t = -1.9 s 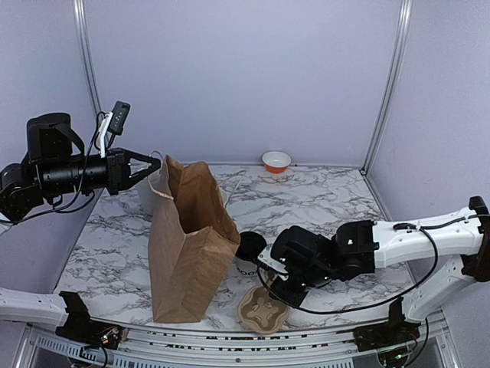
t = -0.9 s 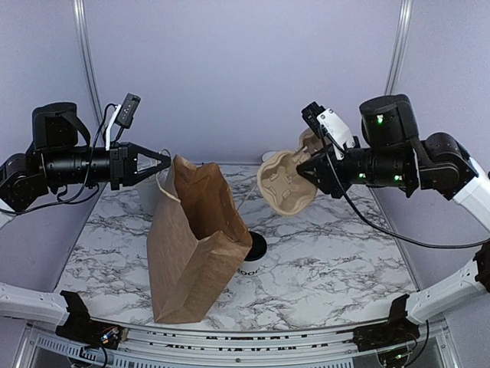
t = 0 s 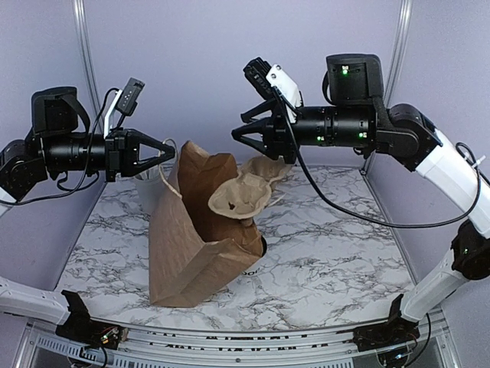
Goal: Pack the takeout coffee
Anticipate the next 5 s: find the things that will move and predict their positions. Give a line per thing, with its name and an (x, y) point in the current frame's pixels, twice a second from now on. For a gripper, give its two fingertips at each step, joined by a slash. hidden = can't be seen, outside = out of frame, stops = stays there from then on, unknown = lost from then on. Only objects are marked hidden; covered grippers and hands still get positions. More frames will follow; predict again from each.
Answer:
brown paper bag: (198, 232) (198, 236) (197, 237) (194, 235) (182, 237) (177, 241) (180, 233) (180, 225) (161, 232) (149, 234) (148, 233)
cardboard cup carrier: (251, 186) (268, 213) (292, 258) (306, 288) (306, 288) (306, 288) (309, 289) stops
robot's left gripper: (173, 152)/(173, 152) (179, 155)/(179, 155) (178, 156)/(179, 156) (177, 156)/(177, 157) (171, 164)/(171, 164) (165, 160)/(165, 160) (180, 149)/(180, 149) (161, 150)/(161, 149) (117, 182)/(126, 176) (87, 173)/(103, 163) (72, 145)/(86, 133)
robot's right gripper: (234, 134)/(242, 119) (247, 147)/(256, 135) (291, 179)/(304, 170) (312, 233)/(331, 225) (304, 278)/(327, 266) (287, 279)/(311, 265) (283, 277)/(305, 265) (287, 269)/(309, 261) (280, 257)/(303, 248) (285, 268)/(308, 257) (288, 281)/(311, 270)

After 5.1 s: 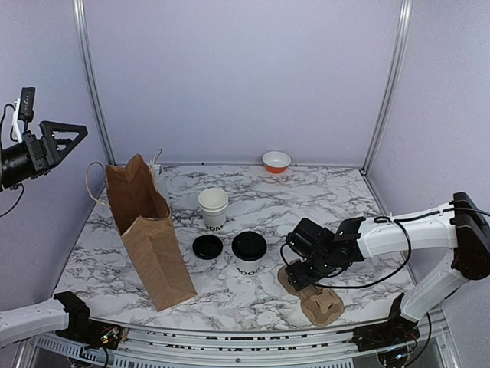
cardboard cup carrier: (310, 292) (307, 294) (305, 278) (308, 249) (310, 239) (313, 229) hidden hidden hidden (316, 282) (316, 282)
robot's left gripper: (74, 142)/(88, 130) (120, 138)/(136, 130) (212, 171)/(249, 180) (265, 226)/(296, 236) (287, 241)/(305, 245) (297, 244)/(305, 246) (298, 245)/(298, 245) (304, 262)/(305, 262) (293, 275)/(297, 280) (297, 271)/(309, 287) (282, 187)/(314, 207)
robot's right gripper: (290, 281)/(313, 269) (290, 277)/(306, 271) (297, 253)/(310, 256) (308, 223)/(314, 230) (315, 203)/(317, 211) (317, 199)/(320, 208) (323, 186)/(335, 202) (347, 181)/(371, 195) (344, 189)/(370, 201) (335, 212)/(361, 220) (315, 251)/(342, 255)

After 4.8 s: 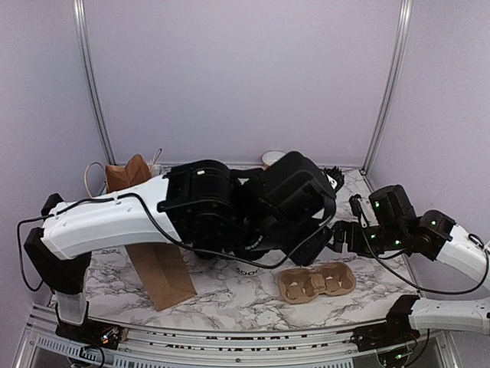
brown paper bag: (148, 233) (148, 233) (148, 233) (148, 233) (148, 233) (148, 233) (148, 233) (148, 233) (142, 224) (143, 216) (153, 222)
cardboard cup carrier: (316, 282) (316, 282) (316, 282) (316, 282) (315, 282) (316, 274) (319, 255) (323, 229) (320, 202) (308, 168) (254, 148)
robot's left gripper: (299, 217)/(324, 238) (215, 135)/(259, 149) (90, 109)/(120, 96) (59, 128)/(87, 110) (62, 139)/(94, 125) (62, 141)/(95, 128) (71, 151)/(96, 143) (92, 167)/(105, 165) (110, 147)/(110, 147) (135, 138)/(136, 138) (151, 155)/(151, 155)
robot's right gripper: (322, 240)/(348, 245) (307, 270)/(334, 271) (308, 280)/(329, 279) (304, 282)/(324, 279) (306, 282)/(320, 280) (310, 276)/(320, 274) (310, 246)/(321, 245) (318, 217)/(329, 217) (316, 199)/(327, 199) (305, 165)/(315, 165) (253, 126)/(263, 120)

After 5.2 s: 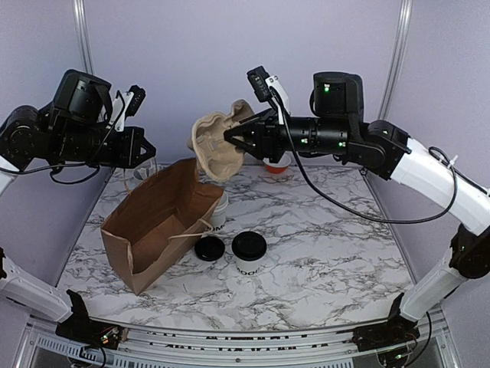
brown paper bag: (158, 225) (159, 227) (163, 226) (172, 224) (180, 226) (181, 227) (178, 229) (169, 234) (167, 234) stops
cardboard cup carrier: (226, 140) (190, 149) (169, 179) (167, 186) (175, 181) (183, 192) (185, 202) (180, 207) (179, 208) (178, 217) (175, 238)
robot's left gripper: (153, 152)/(153, 152) (155, 151)/(155, 151) (155, 148)/(155, 148) (161, 146)/(161, 146) (163, 152)/(164, 152) (158, 155)/(159, 155) (153, 156)/(154, 156) (150, 160)/(151, 160) (147, 158)/(147, 158) stops
robot's right gripper: (225, 136)/(232, 129) (193, 139)/(195, 133) (172, 180)/(172, 176) (171, 185)/(175, 183) (181, 177)/(186, 172) (184, 191)/(188, 183) (189, 200)/(193, 190) (178, 207)/(182, 197) (178, 207)/(183, 196) (177, 207)/(184, 194) (172, 205)/(183, 187)

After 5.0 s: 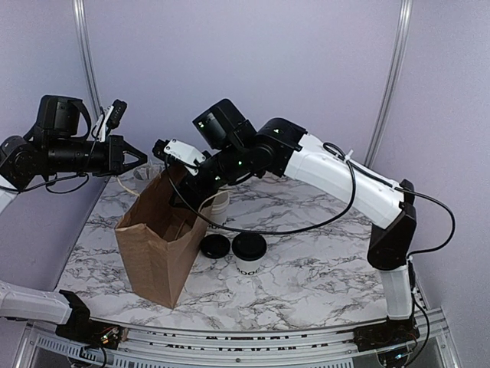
brown paper bag: (164, 235) (156, 235) (148, 234) (143, 235) stops
white coffee cup with black lid: (249, 254) (249, 254) (249, 254) (249, 254) (249, 254) (249, 254) (249, 254) (249, 254) (248, 254) (247, 247) (245, 237)
robot's left gripper: (145, 159)/(145, 159) (132, 156)/(132, 156) (118, 161)/(118, 160) (109, 160)/(116, 157) (100, 157)/(116, 149) (96, 156)/(113, 148) (96, 156)/(114, 148) (96, 157)/(114, 149) (96, 158)/(114, 150) (96, 165)/(110, 160) (99, 171)/(102, 171)
robot's right gripper: (171, 204)/(183, 186) (173, 153)/(199, 128) (213, 164)/(241, 148) (230, 185)/(258, 170) (236, 227)/(262, 208) (234, 247)/(261, 228) (236, 249)/(261, 232) (235, 252)/(258, 236) (237, 251)/(257, 237) (237, 249)/(257, 236) (235, 235)/(256, 223)

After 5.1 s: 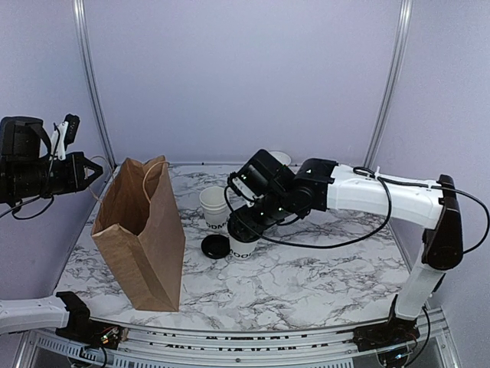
brown paper bag: (142, 235) (142, 228) (140, 207) (258, 203) (308, 213) (300, 233) (301, 245) (285, 245) (266, 248) stops
white coffee cup with black lid: (244, 235) (255, 195) (307, 174) (354, 173) (381, 165) (383, 150) (364, 124) (329, 115) (284, 139) (271, 160) (265, 173)
robot's left gripper: (101, 171)/(102, 170) (109, 156)/(110, 156) (135, 110)/(135, 110) (244, 62)/(244, 62) (315, 107)/(315, 107) (323, 127)/(323, 127) (310, 178)/(310, 178) (293, 166)/(293, 166) (271, 175)/(271, 175) (256, 175)/(256, 175) (244, 175)/(244, 175)
robot's right gripper: (235, 228)/(256, 217) (244, 191)/(267, 182) (293, 167)/(316, 162) (345, 165)/(368, 164) (376, 163)/(400, 164) (383, 140)/(408, 142) (368, 117)/(392, 118) (343, 98)/(361, 99) (299, 122)/(315, 118) (274, 142)/(294, 136) (259, 164)/(282, 157)

